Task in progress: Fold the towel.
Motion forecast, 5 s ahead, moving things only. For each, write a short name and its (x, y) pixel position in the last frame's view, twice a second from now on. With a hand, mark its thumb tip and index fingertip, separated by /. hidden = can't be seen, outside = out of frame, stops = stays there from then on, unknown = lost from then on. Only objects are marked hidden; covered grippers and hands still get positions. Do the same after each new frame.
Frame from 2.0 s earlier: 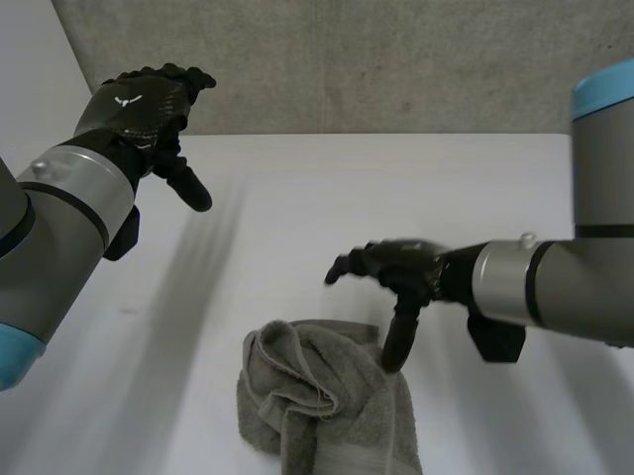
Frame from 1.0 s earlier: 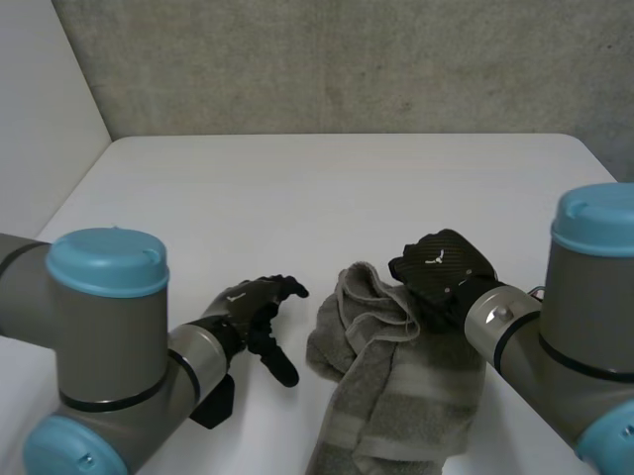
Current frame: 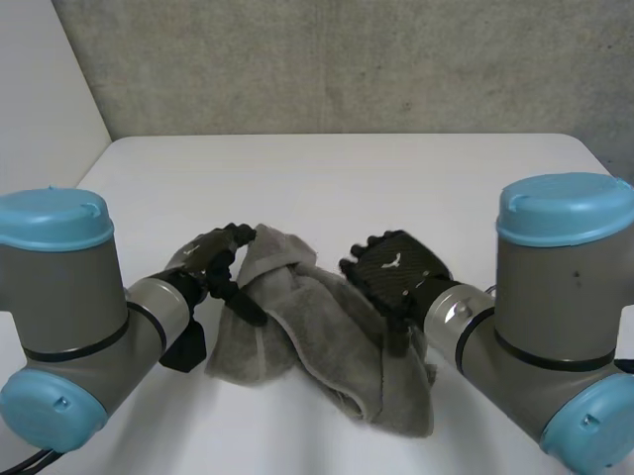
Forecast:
gray towel: (323, 333) (323, 333) (321, 331) (355, 233) (383, 218) (373, 190) (337, 269) (326, 292) (326, 293) (326, 293) (327, 285)
left robot hand: (262, 321)/(253, 234) (244, 331)/(247, 241) (242, 329)/(247, 261) (168, 184)/(176, 147) (128, 159)/(140, 114) (174, 167)/(184, 134) (170, 316)/(182, 281) (235, 318)/(255, 226) (300, 305)/(316, 222) (327, 305)/(337, 252) (292, 275)/(301, 235)
right robot hand: (397, 350)/(344, 266) (426, 378)/(390, 290) (412, 369)/(388, 312) (473, 211)/(445, 159) (548, 132)/(513, 69) (498, 114)/(464, 62) (460, 299)/(420, 254) (456, 360)/(413, 307) (468, 367)/(425, 311) (471, 371)/(426, 314) (481, 339)/(440, 284)

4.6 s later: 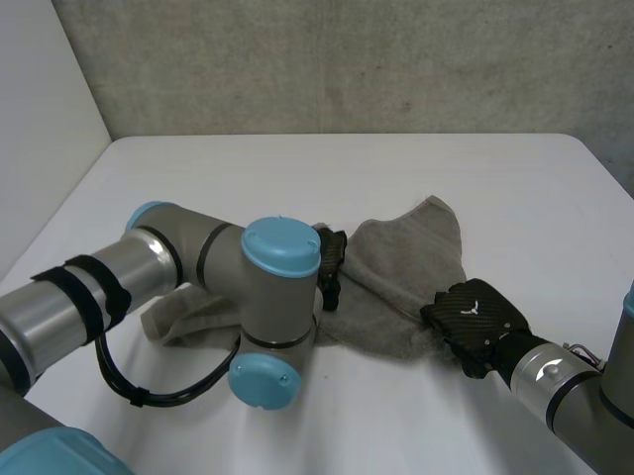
gray towel: (326, 293) (327, 283) (329, 272) (330, 240) (331, 208) (331, 226) (308, 243) (292, 237) (290, 217) (313, 205) (340, 227)
left robot hand: (331, 305)/(340, 259) (279, 266)/(289, 228) (228, 227)/(238, 196) (203, 216)/(213, 191) (178, 205)/(188, 187) (147, 217)/(159, 200) (108, 161)/(123, 142) (98, 125)/(113, 106) (90, 117)/(105, 96) (85, 118)/(98, 97) (94, 139)/(108, 121)
right robot hand: (471, 372)/(426, 316) (484, 328)/(445, 274) (498, 284)/(464, 233) (472, 256)/(438, 214) (446, 229)/(412, 195) (444, 273)/(415, 216) (466, 331)/(442, 266) (448, 332)/(427, 275) (462, 277)/(448, 238) (539, 184)/(524, 163) (557, 182)/(534, 162)

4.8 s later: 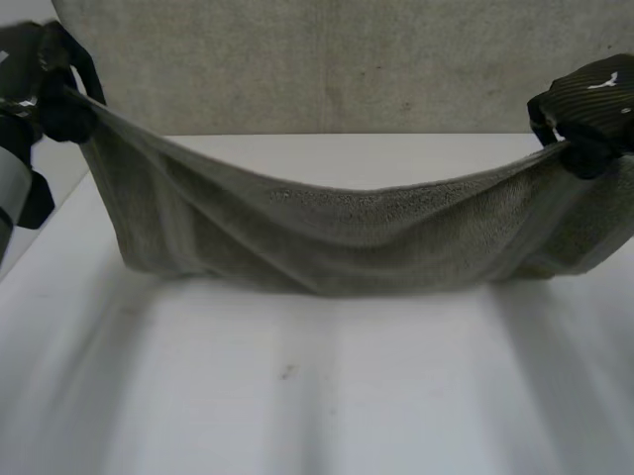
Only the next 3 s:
gray towel: (342, 228) (337, 226) (333, 225) (331, 234) (335, 256) (339, 278) (342, 292)
left robot hand: (87, 123)/(102, 105) (105, 163)/(118, 146) (122, 203)/(134, 188) (130, 242)/(141, 228) (122, 279)/(135, 265) (114, 317)/(129, 303) (109, 339)/(125, 326)
right robot hand: (572, 162)/(548, 143) (535, 212)/(512, 190) (499, 261)/(476, 236) (493, 294)/(470, 267) (533, 300)/(508, 275) (573, 307)/(547, 283) (597, 311)/(570, 288)

